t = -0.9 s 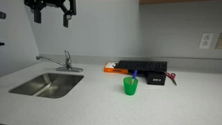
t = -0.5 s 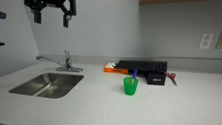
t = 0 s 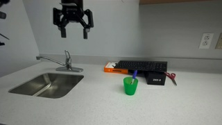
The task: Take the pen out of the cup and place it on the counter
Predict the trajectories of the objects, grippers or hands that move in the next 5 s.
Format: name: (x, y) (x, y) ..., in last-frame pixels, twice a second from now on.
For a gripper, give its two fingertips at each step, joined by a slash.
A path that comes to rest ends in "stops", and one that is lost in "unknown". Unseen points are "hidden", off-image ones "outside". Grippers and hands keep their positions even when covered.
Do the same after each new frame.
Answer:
blue-capped pen: (133, 81) (133, 81) (133, 81) (133, 81) (133, 81) (133, 82) (134, 82) (122, 83) (107, 84) (93, 86) (98, 87)
black robot gripper: (64, 37)/(85, 39) (96, 56)/(113, 58) (107, 61)/(123, 63) (116, 64)/(130, 66) (128, 72)/(140, 73) (133, 76)/(141, 77) (135, 75)/(139, 75) (124, 75)/(126, 76) (110, 77)/(112, 77) (97, 78)/(100, 78) (101, 76)/(109, 77)

